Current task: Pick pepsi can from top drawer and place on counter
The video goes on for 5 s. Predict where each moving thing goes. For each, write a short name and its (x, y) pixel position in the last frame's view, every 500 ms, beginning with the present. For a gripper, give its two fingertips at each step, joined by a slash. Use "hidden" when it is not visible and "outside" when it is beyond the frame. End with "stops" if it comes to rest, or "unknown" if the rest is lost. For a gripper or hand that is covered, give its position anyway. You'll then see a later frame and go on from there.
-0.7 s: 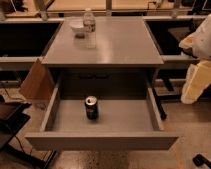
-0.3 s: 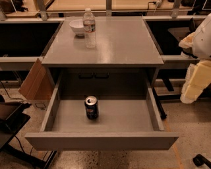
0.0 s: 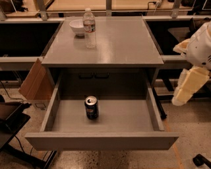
blue pepsi can: (92, 108) (92, 108) (92, 108) (92, 108) (92, 108) (92, 108) (91, 107) (89, 107) (89, 97) (94, 80) (104, 56)
robot gripper: (177, 103)/(174, 49) (146, 111)/(149, 67) (128, 110)/(135, 72) (121, 107)/(130, 71) (110, 114)/(120, 81) (97, 121)/(107, 92) (88, 119)/(96, 94) (79, 115)/(86, 95) (79, 102)/(84, 88) (82, 81)/(87, 71) (91, 55)/(96, 46)

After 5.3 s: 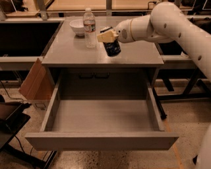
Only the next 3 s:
blue pepsi can: (110, 42) (117, 40) (124, 44) (124, 43) (124, 43) stops
robot gripper: (98, 38)/(103, 31) (106, 36)/(111, 30) (117, 40)/(123, 34) (116, 39)/(123, 34) (115, 39)/(123, 33) (113, 41)/(128, 32) (112, 41)/(135, 29)

